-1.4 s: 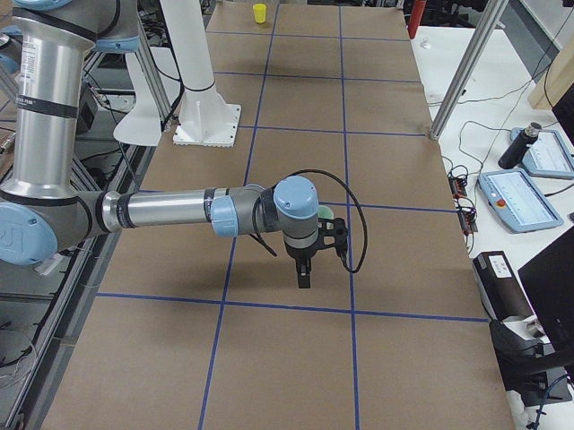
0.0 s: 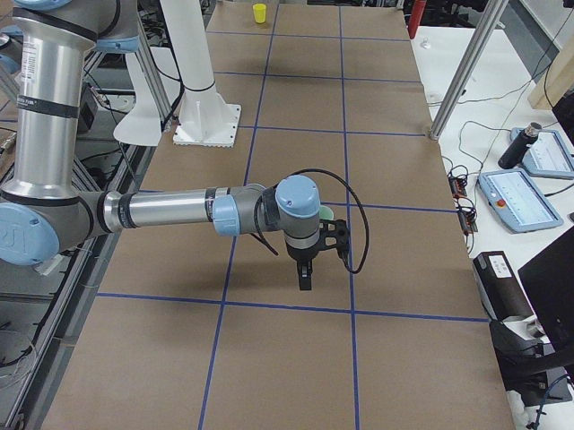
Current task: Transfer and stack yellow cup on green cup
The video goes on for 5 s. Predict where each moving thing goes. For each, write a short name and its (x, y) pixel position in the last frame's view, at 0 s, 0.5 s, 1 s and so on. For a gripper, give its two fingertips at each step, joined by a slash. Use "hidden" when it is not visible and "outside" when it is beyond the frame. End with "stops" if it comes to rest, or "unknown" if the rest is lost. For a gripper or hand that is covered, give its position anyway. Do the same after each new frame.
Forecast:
robot's left gripper: outside outside outside outside outside outside outside outside outside outside/(286, 9) (267, 5)/(282, 12)
robot's right gripper: (305, 255)/(307, 286) (305, 257)/(306, 287) (316, 255)/(319, 285) (314, 255)/(317, 285) (316, 251)/(319, 280) (317, 246)/(321, 276) stops

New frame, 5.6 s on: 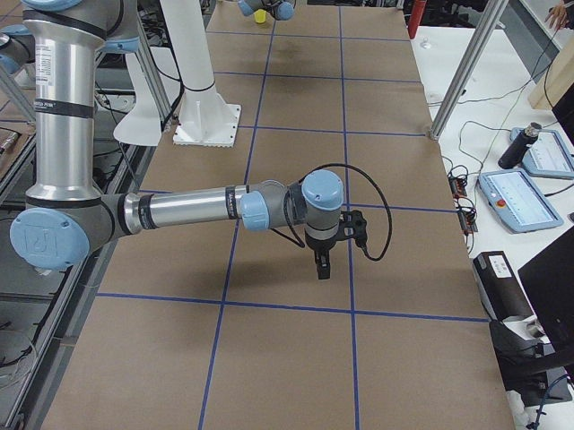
robot's left gripper: (263, 11)/(277, 16) (260, 17)/(274, 19) (259, 18)/(273, 19) (258, 15)/(271, 16) (257, 14)/(269, 15) (256, 15)/(268, 15) (255, 16)/(267, 16) (253, 17)/(265, 17) (251, 17)/(263, 16) (251, 16)/(262, 15) (250, 13)/(259, 13)

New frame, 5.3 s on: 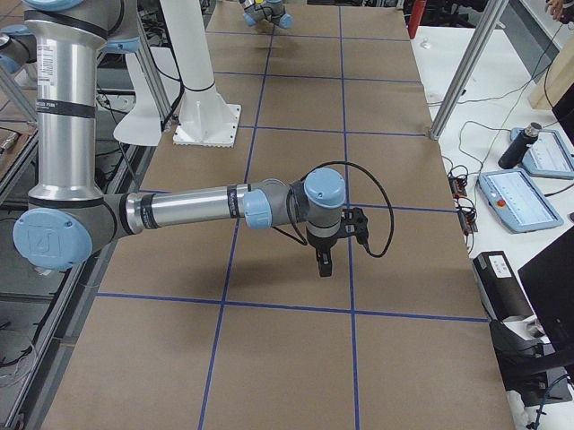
yellow cup: hidden hidden hidden hidden hidden (361, 27) (352, 42) (341, 60) (334, 68) (329, 72) (325, 74)
robot's left gripper: (249, 10)/(258, 9) (259, 0)/(268, 3) outside (308, 2)/(318, 9) (332, 14)/(338, 22) (356, 25)/(360, 33) (366, 40)/(366, 47) (349, 67)/(344, 71) (333, 72)/(324, 75) (331, 77)/(320, 80) (329, 80)/(318, 83)
robot's right gripper: (319, 243)/(324, 272) (319, 239)/(324, 268) (318, 236)/(323, 264) (319, 234)/(325, 263) (320, 235)/(324, 265) (324, 217)/(327, 247) (319, 206)/(319, 237) (325, 199)/(327, 230) (332, 187)/(336, 215) (350, 149)/(352, 174) (347, 119)/(350, 140)

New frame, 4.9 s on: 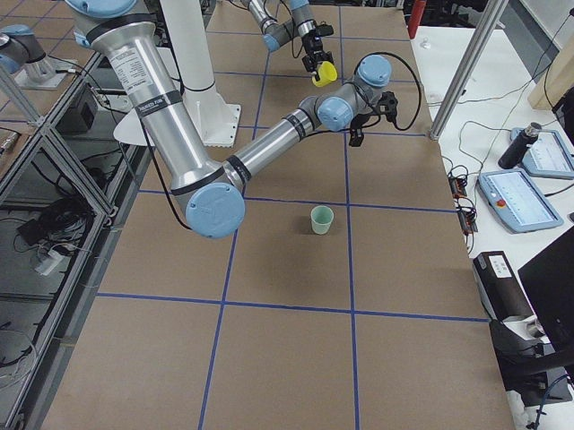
robot's left gripper: (330, 79)/(318, 82) (327, 82)/(315, 85) (319, 94)/(305, 96) (314, 97)/(299, 98) stops
robot's right gripper: (349, 122)/(351, 144) (335, 101)/(339, 122) (322, 92)/(327, 112) (315, 88)/(318, 107) (314, 90)/(317, 106) (313, 93)/(315, 107) (312, 95)/(314, 107) (312, 98)/(312, 103) stops

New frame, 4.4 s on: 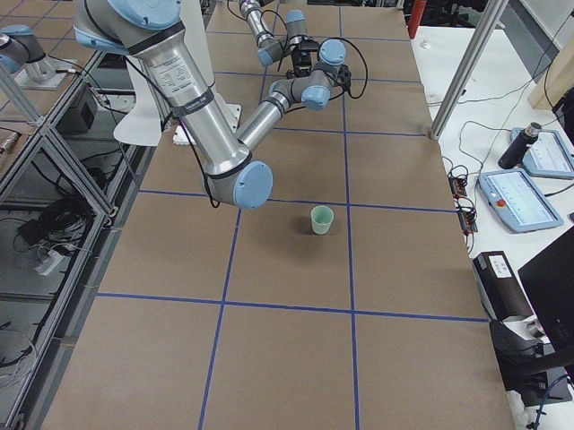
yellow cup: hidden hidden hidden hidden (346, 133) (342, 152) (338, 172) (334, 192) (331, 198) (328, 203) (325, 208)
robot's left gripper: (315, 97)/(300, 98) (315, 98)/(300, 99) (317, 96)/(298, 96) (317, 93)/(297, 93) (317, 92)/(298, 93) (327, 84)/(311, 87) (336, 75)/(322, 80) (340, 67)/(327, 73) stops
robot's right gripper: (312, 100)/(312, 102) (311, 101)/(312, 102) (311, 102)/(312, 102) (320, 109)/(320, 109) (346, 134)/(346, 135) (365, 158)/(365, 159) (352, 190)/(352, 190) (338, 198)/(339, 198) (335, 202)/(335, 203) (332, 206)/(332, 207) (331, 209)/(331, 210)

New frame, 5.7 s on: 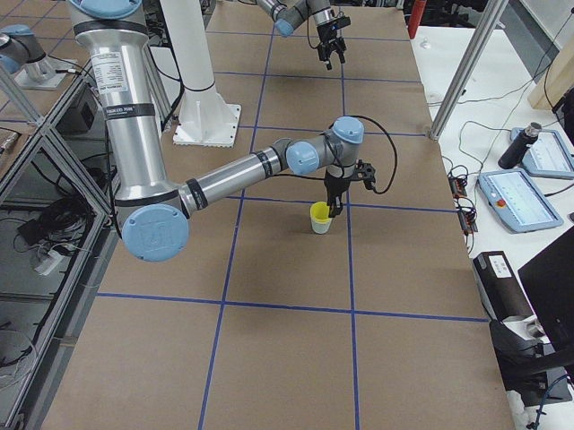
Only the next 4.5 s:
robot's left gripper: (342, 65)/(330, 71) (348, 58)/(337, 65) (362, 24)/(354, 33) outside/(354, 7) outside/(346, 1) outside outside outside stops
robot's right gripper: (330, 208)/(331, 215) (331, 196)/(334, 216) (339, 192)/(343, 214) (340, 216)/(346, 241) (336, 253)/(343, 283) (329, 266)/(332, 298) (319, 276)/(320, 309) (314, 280)/(313, 314) (317, 278)/(314, 312) (318, 273)/(317, 306)

